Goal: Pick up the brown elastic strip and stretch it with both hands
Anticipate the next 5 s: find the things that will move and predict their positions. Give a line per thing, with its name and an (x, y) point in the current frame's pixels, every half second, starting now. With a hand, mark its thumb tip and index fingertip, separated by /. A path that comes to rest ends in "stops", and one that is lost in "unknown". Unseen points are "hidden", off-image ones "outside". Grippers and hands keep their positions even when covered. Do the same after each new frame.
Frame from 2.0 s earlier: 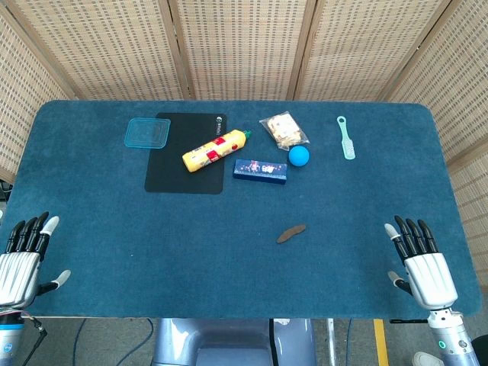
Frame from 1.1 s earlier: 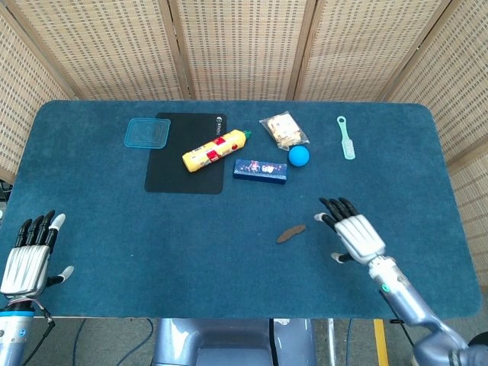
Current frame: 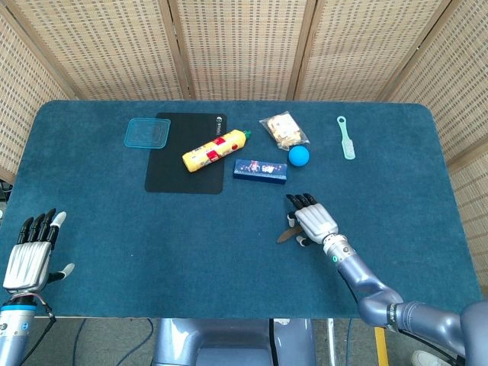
brown elastic strip: (291, 233) (291, 233) (292, 233) (292, 233) (285, 227) (271, 222) (237, 217) (221, 220) (226, 219) (228, 218) (231, 218)
left hand: (72, 265)/(64, 213) (72, 265)/(64, 213) (72, 265)/(64, 213) (72, 265)/(64, 213) (75, 265)/(67, 213) (110, 237)/(117, 188) (159, 220)/(181, 186) (188, 226)/(209, 207) (204, 225)/(220, 214) (215, 224)/(227, 218) (223, 224)/(233, 220)
right hand: (298, 238)/(292, 225) (296, 233)/(291, 222) (297, 232)/(292, 224) (297, 232)/(294, 225) (291, 227)/(287, 220) (276, 223)/(274, 216) (242, 219)/(240, 212) (226, 221)/(225, 214) (231, 221)/(230, 214) (234, 221)/(232, 214) (237, 221)/(235, 215)

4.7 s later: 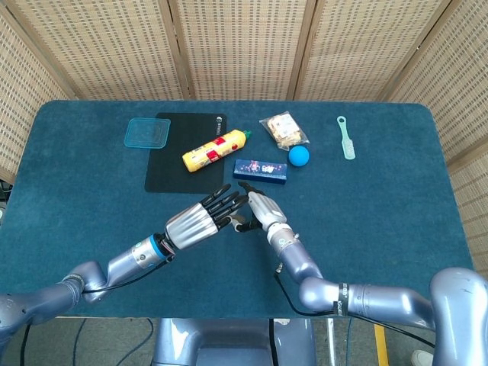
brown elastic strip: (229, 218) (233, 218) (235, 218) (235, 217) (236, 218) (237, 219) (237, 219) (239, 218) (235, 213) (221, 207) (197, 199)
left hand: (219, 223)/(230, 218) (227, 224)/(235, 221) (228, 223)/(235, 220) (228, 221)/(234, 217) (229, 221)/(236, 218) (231, 221)/(238, 219) (233, 222)/(239, 220) (233, 222)/(239, 220) (221, 217)/(226, 214) (183, 210)/(187, 205) (123, 200)/(128, 195)
right hand: (234, 221)/(233, 214) (239, 221)/(237, 215) (240, 221)/(238, 215) (239, 220)/(238, 214) (240, 221)/(239, 215) (241, 222)/(241, 216) (243, 222)/(242, 216) (245, 221)/(244, 215) (249, 215)/(248, 209) (259, 207)/(258, 202) (270, 202)/(270, 197)

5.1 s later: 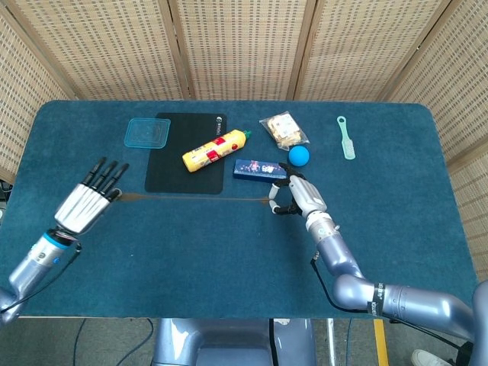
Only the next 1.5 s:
brown elastic strip: (194, 198) (169, 191) (159, 183) (174, 182)
left hand: (115, 198)/(120, 193) (54, 188)/(58, 181) outside (3, 162)/(5, 156)
right hand: (271, 202)/(271, 197) (285, 200)/(284, 196) (314, 197)/(313, 192) (360, 202)/(360, 197)

